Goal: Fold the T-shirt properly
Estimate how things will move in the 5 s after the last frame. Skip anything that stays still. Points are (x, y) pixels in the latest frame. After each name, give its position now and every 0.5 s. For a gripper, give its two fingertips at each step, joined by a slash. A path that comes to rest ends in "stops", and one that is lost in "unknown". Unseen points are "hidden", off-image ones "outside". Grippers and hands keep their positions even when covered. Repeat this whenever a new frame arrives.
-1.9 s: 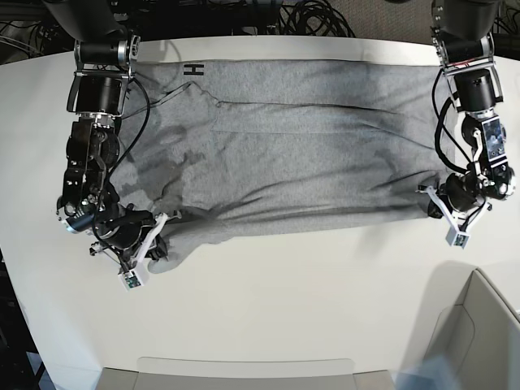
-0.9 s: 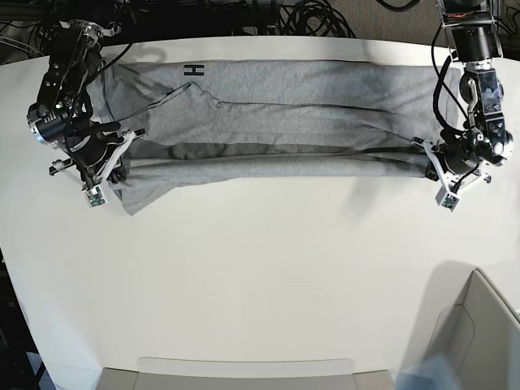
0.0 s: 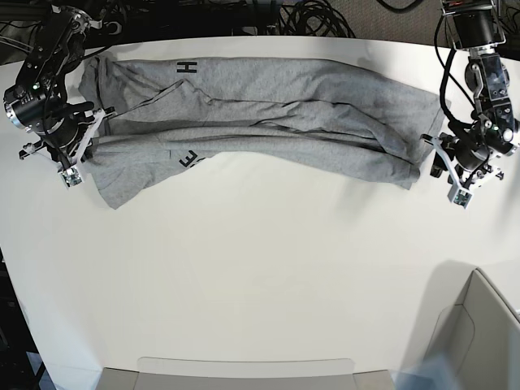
grey T-shirt with black lettering: (250, 119) (250, 119) (250, 119) (250, 119) (261, 121) (264, 121) (262, 118) (258, 114) stops
robot's left gripper: (444, 171)/(431, 162) (420, 165)/(405, 157) (418, 171)/(402, 164) (404, 167)/(402, 166) (435, 168)/(434, 168) (440, 172)/(439, 172) (440, 153)/(439, 152) (445, 140)/(444, 140) (450, 128)/(439, 125) (454, 129)/(438, 124) (472, 140)/(456, 137)
robot's right gripper: (87, 155)/(86, 155) (97, 154)/(96, 155) (97, 154)/(96, 155) (98, 158)/(96, 159) (106, 160)/(105, 160) (105, 160)/(104, 161) (99, 152)/(98, 152) (86, 138)/(85, 138) (105, 116)/(104, 117) (108, 112)/(107, 112) (121, 118)/(120, 119)

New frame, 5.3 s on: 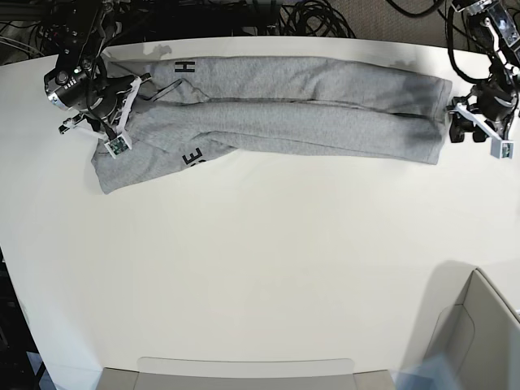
grey T-shirt with black lettering: (256, 112) (256, 112) (256, 112) (256, 114) (258, 120) (276, 124) (295, 128) (296, 129) (281, 129) (266, 128) (263, 128)
robot's left gripper: (469, 133)/(451, 129) (461, 129)/(436, 126) (447, 120)/(422, 117) (427, 131)/(404, 126) (412, 133)/(409, 133) (441, 143)/(438, 143) (459, 137)/(456, 137) (448, 150)/(445, 149) (415, 143)/(412, 141) (355, 135)/(352, 133) (323, 138)/(320, 136)
robot's right gripper: (122, 118)/(121, 119) (128, 118)/(127, 119) (129, 118)/(127, 119) (126, 119)/(125, 119) (122, 124)/(121, 125) (132, 129)/(127, 132) (136, 129)/(131, 131) (136, 128)/(131, 130) (147, 130)/(143, 132) stops

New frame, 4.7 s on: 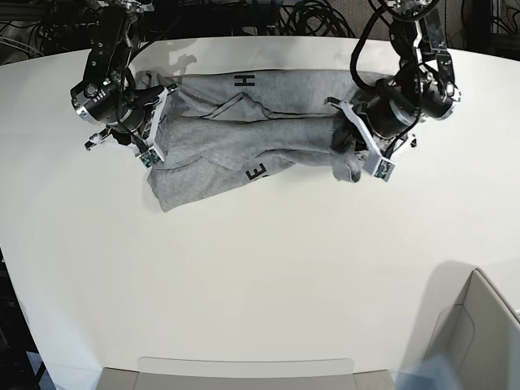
robot's left gripper: (338, 136)/(335, 134) (317, 132)/(313, 129) (323, 139)/(305, 127) (354, 141)/(346, 138) (318, 138)/(311, 134) (310, 161)/(302, 157) (343, 129)/(337, 127) (373, 120)/(366, 117) (369, 90)/(363, 88) (364, 90)/(358, 88) (360, 97)/(353, 95)
robot's right gripper: (149, 130)/(145, 133) (149, 130)/(145, 133) (149, 130)/(145, 133) (149, 130)/(144, 132) (148, 129)/(144, 131) (147, 130)/(143, 133) (150, 131)/(146, 133) (145, 147)/(141, 149) (147, 144)/(136, 149) (143, 124)/(126, 125) (170, 137)/(158, 137)

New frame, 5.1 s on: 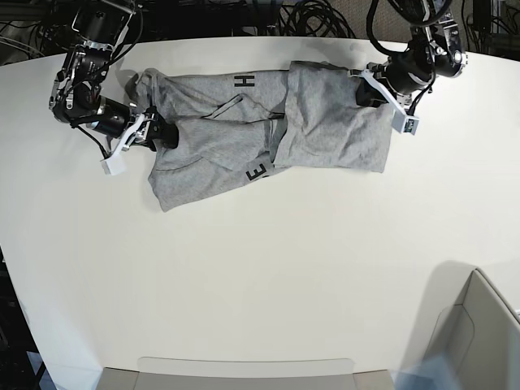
grey T-shirt with black lettering: (262, 128) (262, 128) (240, 137) (239, 142) (262, 141) (286, 140) (294, 140) (298, 140) (302, 143) stops
robot's left gripper: (360, 97)/(353, 95) (360, 101)/(354, 99) (362, 115)/(355, 112) (392, 111)/(386, 109) (409, 106)/(403, 104) (408, 106)/(401, 104) (393, 95)/(386, 93) (392, 95)/(386, 93) (392, 95)/(386, 93) (396, 100)/(390, 98) (347, 127)/(345, 125)
robot's right gripper: (179, 137)/(167, 137) (194, 134)/(186, 135) (163, 149)/(161, 149) (154, 171)/(152, 170) (237, 156)/(234, 155) (265, 158)/(262, 157) (297, 152)/(294, 152) (328, 139)/(310, 146) (361, 152)/(345, 165) (369, 173)/(356, 184) (265, 197)/(263, 198)

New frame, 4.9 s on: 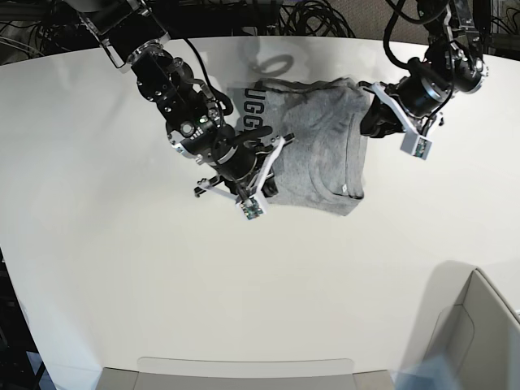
grey T-shirt with black lettering: (303, 145) (303, 145) (309, 149) (312, 151) (311, 149) (311, 149) (311, 159) (381, 183) (409, 193) (407, 190) (406, 188)
robot's left gripper: (363, 123)/(357, 120) (310, 98)/(308, 97) (323, 117)/(321, 116) (346, 181)/(344, 180) (360, 184)/(359, 184) (316, 143)/(314, 143) (308, 135)/(307, 135) (400, 158)/(399, 158) (426, 168)/(425, 168) (417, 176)/(416, 176) (358, 148)/(357, 147)
robot's right gripper: (270, 193)/(269, 194) (256, 193)/(255, 193) (262, 157)/(261, 158) (288, 102)/(287, 102) (236, 175)/(235, 176) (188, 169)/(187, 169) (188, 167)/(187, 167) (187, 165)/(186, 166) (189, 164)/(188, 164) stops

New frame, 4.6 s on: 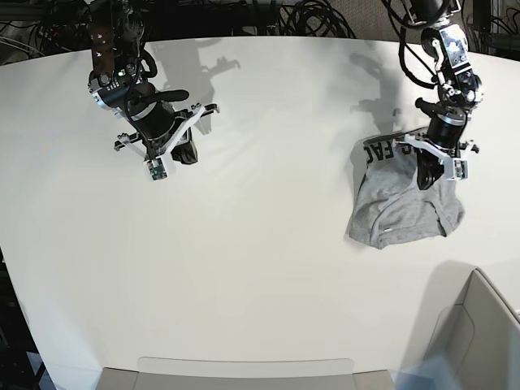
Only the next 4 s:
robot's left gripper: (412, 178)/(411, 178) (358, 148)/(357, 148) (404, 166)/(403, 166) (422, 98)/(422, 98) (414, 36)/(414, 36) outside outside outside outside
robot's right gripper: (189, 160)/(188, 160) (189, 157)/(188, 158) (195, 149)/(195, 150) (203, 75)/(202, 75) (204, 31)/(203, 32) outside outside outside (107, 11)/(107, 11)

